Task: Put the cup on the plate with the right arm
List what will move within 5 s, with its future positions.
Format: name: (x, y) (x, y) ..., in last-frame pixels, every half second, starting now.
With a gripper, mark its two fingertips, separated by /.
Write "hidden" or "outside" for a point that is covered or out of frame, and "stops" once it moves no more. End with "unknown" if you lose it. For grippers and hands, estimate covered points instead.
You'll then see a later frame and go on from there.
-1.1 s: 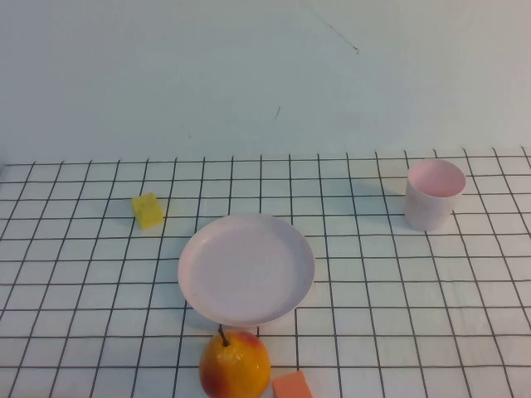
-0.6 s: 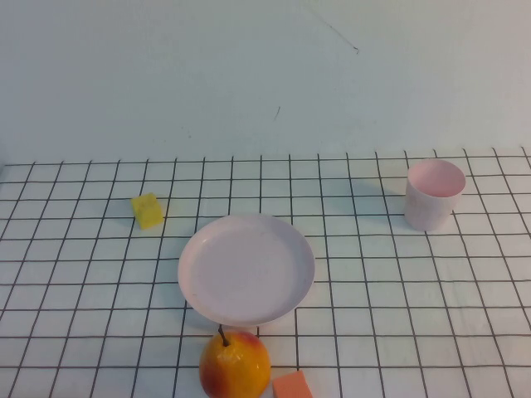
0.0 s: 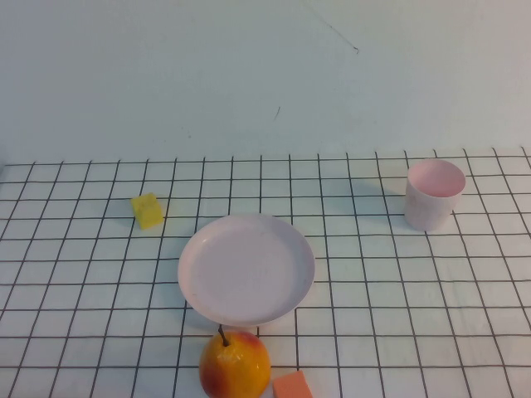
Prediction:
pink cup: (434, 195) (434, 195) (434, 195) (434, 195) (434, 195) (434, 195) (434, 195) (434, 195) (434, 195) (341, 195) (301, 211)
robot's right gripper: outside outside outside outside outside outside outside (459, 159)/(488, 148) (440, 182)/(446, 179) (370, 157)/(371, 155) (263, 217)/(264, 215)

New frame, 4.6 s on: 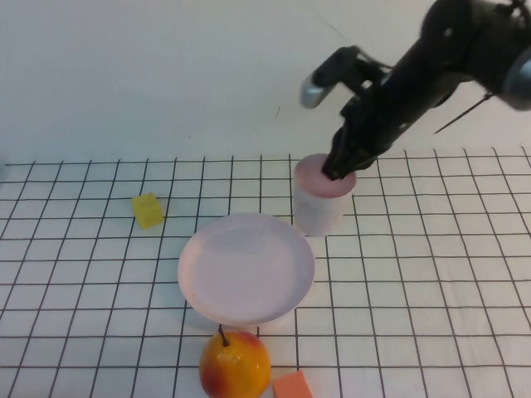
pink cup: (323, 195) (295, 215) (268, 234) (257, 242) stops
robot's right gripper: (332, 174)/(333, 173) (264, 222)/(265, 220) (248, 204)/(260, 187) outside outside outside outside outside outside outside outside

